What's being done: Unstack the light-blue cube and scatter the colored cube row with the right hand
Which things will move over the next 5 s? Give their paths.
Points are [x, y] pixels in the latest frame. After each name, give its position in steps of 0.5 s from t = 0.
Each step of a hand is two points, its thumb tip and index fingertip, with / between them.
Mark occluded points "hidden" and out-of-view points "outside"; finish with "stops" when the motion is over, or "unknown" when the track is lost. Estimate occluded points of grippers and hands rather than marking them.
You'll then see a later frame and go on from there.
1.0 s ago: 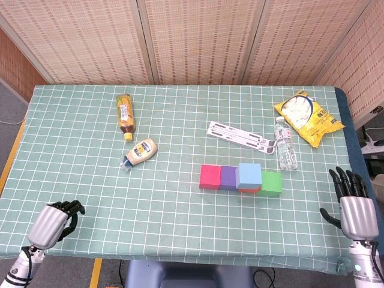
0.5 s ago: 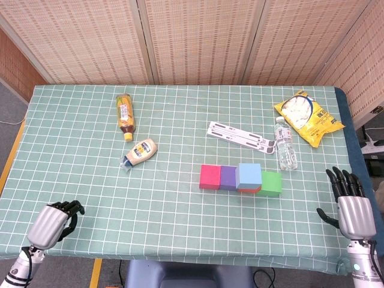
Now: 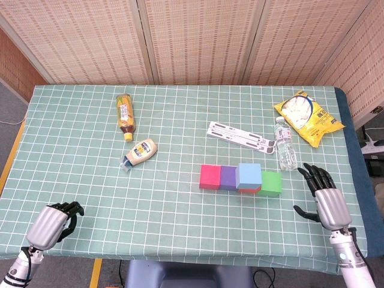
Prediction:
light-blue cube: [248, 176] [248, 176] [252, 177] [293, 189] [318, 201] [335, 207] [347, 209] stops
green cube: [270, 184] [270, 184] [270, 184] [270, 184] [270, 184] [270, 184] [270, 184] [272, 186] [282, 193] [287, 211] [277, 201]
right robot hand: [295, 206]/[299, 169] [260, 194]/[258, 159] [249, 188]/[246, 160] [288, 199]/[288, 173] [314, 213]/[316, 179] [303, 212]/[305, 173] [278, 201]/[278, 166] [266, 196]/[264, 172] [276, 204]/[274, 178] [280, 224]/[274, 190] [266, 210]/[263, 172]

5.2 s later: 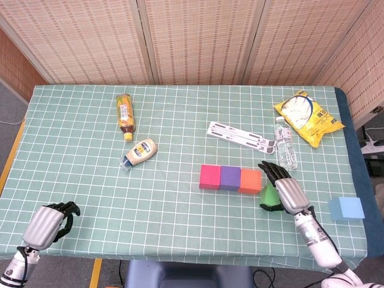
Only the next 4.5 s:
orange cube: [250, 181] [252, 181] [261, 174] [265, 163] [262, 159] stops
purple cube: [230, 178] [230, 178] [229, 179] [229, 179] [229, 179] [229, 179] [229, 181] [235, 194] [242, 211] [245, 213]
right robot hand: [260, 205]/[259, 165] [245, 195]/[241, 168] [252, 182]/[253, 163] [259, 173]/[259, 147] [243, 190]/[239, 155] [235, 197]/[228, 163] [234, 196]/[227, 169] [241, 208]/[235, 181] [252, 224]/[241, 192] [267, 216]/[260, 179]

